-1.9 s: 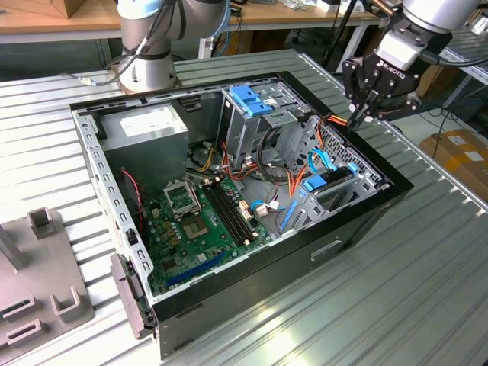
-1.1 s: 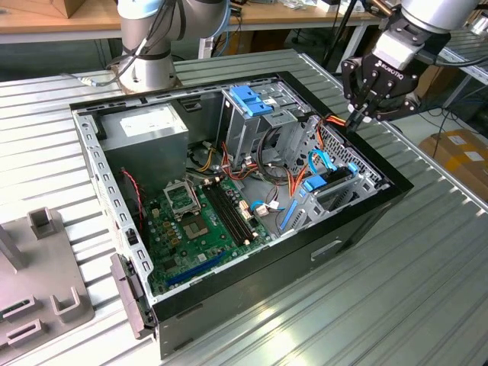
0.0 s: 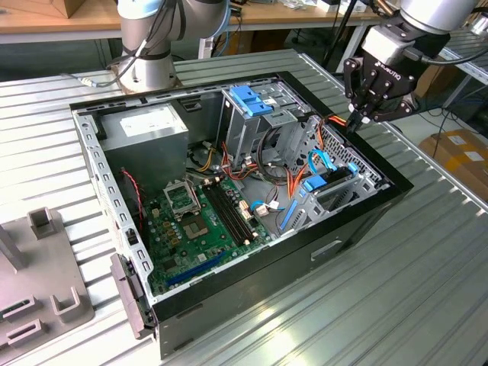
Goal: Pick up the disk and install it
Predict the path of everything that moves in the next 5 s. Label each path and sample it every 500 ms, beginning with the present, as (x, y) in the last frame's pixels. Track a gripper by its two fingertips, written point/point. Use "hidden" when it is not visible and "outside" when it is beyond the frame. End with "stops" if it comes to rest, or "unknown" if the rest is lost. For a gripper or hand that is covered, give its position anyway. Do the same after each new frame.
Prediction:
black SATA power connector: (348, 127) (345, 128) (342, 130) (339, 131) (336, 133) (338, 136) (341, 140) (340, 143) (339, 146) (339, 152) (339, 158)
gripper: (354, 123)/(357, 126) (354, 123)/(357, 126) (353, 123)/(356, 126) (346, 126)/(349, 129) (342, 129)/(345, 131) (342, 132)/(345, 134) (345, 136)/(348, 139) (347, 139)/(350, 142) (344, 143)/(347, 146) (346, 149)/(349, 152) (345, 156)/(348, 159)

